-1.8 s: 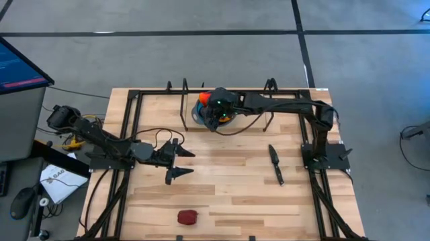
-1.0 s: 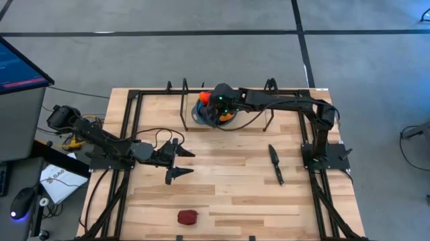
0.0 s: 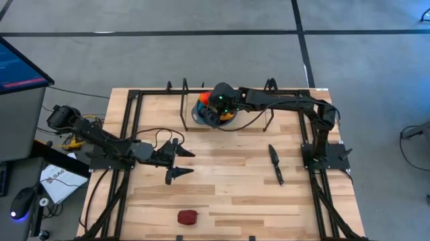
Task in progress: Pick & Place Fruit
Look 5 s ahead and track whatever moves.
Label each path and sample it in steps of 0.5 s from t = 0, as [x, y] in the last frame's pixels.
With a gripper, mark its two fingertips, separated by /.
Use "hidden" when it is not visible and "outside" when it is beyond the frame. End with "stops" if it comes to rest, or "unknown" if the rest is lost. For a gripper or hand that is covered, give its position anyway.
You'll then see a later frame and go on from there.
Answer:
dark red apple: [187, 217] [187, 217] [187, 217] [187, 217] [188, 217] [189, 214] [192, 209] [193, 203] [193, 201] [194, 200] [201, 199]
robot's left gripper: [196, 156]/[194, 170] [195, 159]/[193, 173] [179, 172]/[176, 187] [176, 204]/[170, 222] [185, 207]/[180, 223] [189, 207]/[186, 223] [193, 204]/[192, 216] [195, 196]/[193, 209] [195, 195]/[193, 209] [196, 194]/[193, 209] [200, 190]/[197, 208]
robot's right gripper: [205, 116]/[212, 106] [208, 118]/[215, 106] [206, 189]/[208, 174] [208, 205]/[210, 189] [209, 205]/[212, 190] [211, 210]/[214, 195] [206, 216]/[207, 199] [201, 209]/[202, 189] [198, 209]/[199, 190] [197, 209]/[198, 190] [202, 206]/[203, 194]

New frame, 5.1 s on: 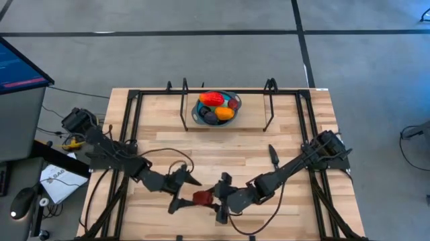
dark red apple: [203, 198] [224, 159] [215, 119] [211, 106] stops
robot's right gripper: [205, 205]/[207, 193] [223, 164]/[229, 154] [213, 114]/[220, 106] [209, 110]/[217, 103] [211, 111]/[219, 103] [211, 110]/[220, 102] [211, 109]/[221, 100] [223, 141]/[229, 127] [239, 180]/[239, 161] [239, 216]/[234, 199] [278, 188]/[285, 174]

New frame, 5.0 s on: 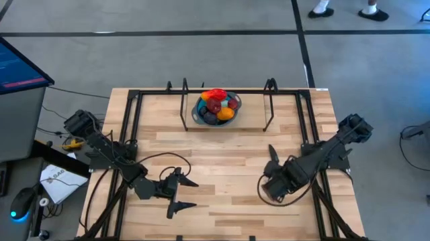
black knife: [276, 165] [276, 165] [276, 165] [273, 165] [259, 154] [243, 131] [243, 117] [240, 109] stops
robot's right gripper: [278, 188]/[285, 174] [277, 173]/[289, 167] [273, 169]/[285, 163] [274, 171]/[277, 169] [253, 175]/[256, 174] [241, 137]/[244, 137] [243, 118]/[246, 119] [238, 113]/[241, 113] [239, 112]/[242, 112] [239, 112]/[245, 112] [240, 116]/[249, 114]

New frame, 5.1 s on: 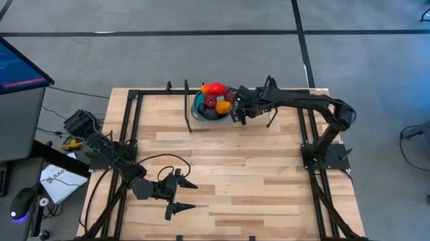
robot's left gripper: [198, 189]/[196, 206] [198, 189]/[196, 206] [200, 185]/[198, 202] [199, 184]/[197, 202] [176, 146]/[169, 161] [170, 139]/[166, 154] [169, 136]/[166, 151] [169, 132]/[169, 147] [171, 134]/[171, 148] stops
robot's right gripper: [239, 117]/[248, 114] [237, 140]/[242, 132] [232, 162]/[233, 151] [251, 166]/[248, 154] [263, 163]/[259, 151] [261, 165]/[257, 153] [267, 176]/[261, 164] [268, 177]/[262, 165] [268, 177]/[262, 164] [267, 175]/[261, 162] [265, 148]/[263, 136]

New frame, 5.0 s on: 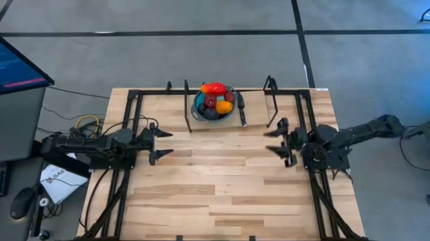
robot's right gripper: [265, 148]/[263, 136] [270, 148]/[268, 138] [271, 148]/[269, 139] [271, 156]/[269, 146] [270, 155]/[268, 145] [268, 156]/[266, 146] [271, 154]/[269, 143] [269, 145]/[269, 135] [270, 147]/[269, 137] stops

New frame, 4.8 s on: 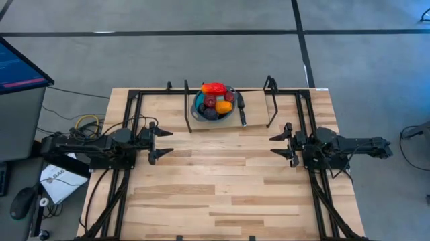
robot's left gripper: [173, 134]/[174, 148] [173, 134]/[174, 148] [173, 134]/[174, 148] [173, 134]/[174, 148] [171, 130]/[174, 143] [168, 131]/[169, 144] [167, 155]/[167, 155] stops

